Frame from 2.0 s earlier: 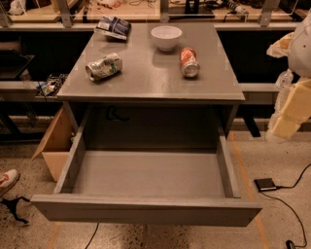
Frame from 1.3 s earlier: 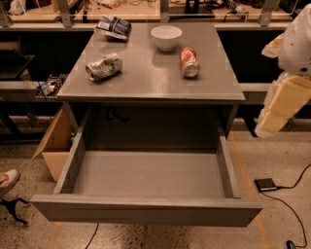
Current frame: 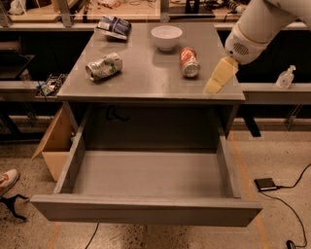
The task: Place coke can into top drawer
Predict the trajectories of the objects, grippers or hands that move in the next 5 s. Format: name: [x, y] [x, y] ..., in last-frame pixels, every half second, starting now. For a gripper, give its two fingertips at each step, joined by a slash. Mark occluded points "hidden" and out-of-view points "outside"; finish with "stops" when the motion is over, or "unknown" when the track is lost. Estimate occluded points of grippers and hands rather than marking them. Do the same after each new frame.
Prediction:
robot gripper with yellow fingers: [207, 95]/[236, 50] [196, 85]/[232, 51] [187, 78]/[230, 53] [182, 70]/[228, 51] [179, 66]/[227, 51] [177, 66]/[225, 52] [172, 68]/[219, 54] [167, 73]/[213, 60] [169, 75]/[207, 63] [173, 75]/[203, 66] [177, 75]/[198, 69]

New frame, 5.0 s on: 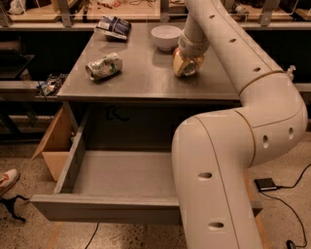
red coke can: [186, 62] [189, 54] [190, 52] [187, 58] [180, 70] [173, 82] [171, 87] [166, 97] [154, 116] [148, 129] [141, 142]
robot gripper with yellow fingers: [177, 75]/[198, 69] [182, 69]/[202, 59] [185, 69]/[202, 57] [185, 75]/[200, 61] [181, 89]/[195, 73] [178, 102]/[189, 85] [177, 107]/[188, 89] [173, 116]/[183, 98] [163, 134]/[171, 115] [158, 145]/[164, 126] [152, 157]/[157, 138]

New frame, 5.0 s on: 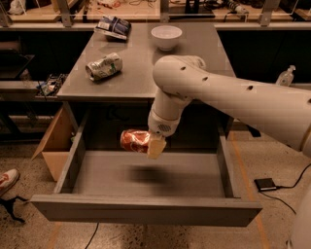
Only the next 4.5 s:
red coke can: [141, 142] [137, 151] [135, 157] [134, 161] [134, 163] [134, 166] [135, 170] [138, 173] stops
robot gripper with yellow fingers: [152, 157]/[157, 138] [148, 165]/[153, 146] [146, 172]/[150, 152] [145, 176]/[148, 156] [144, 178]/[148, 158] [145, 180]/[148, 156] [145, 186]/[148, 150] [148, 194]/[151, 143] [153, 195]/[156, 144] [155, 196]/[159, 144]

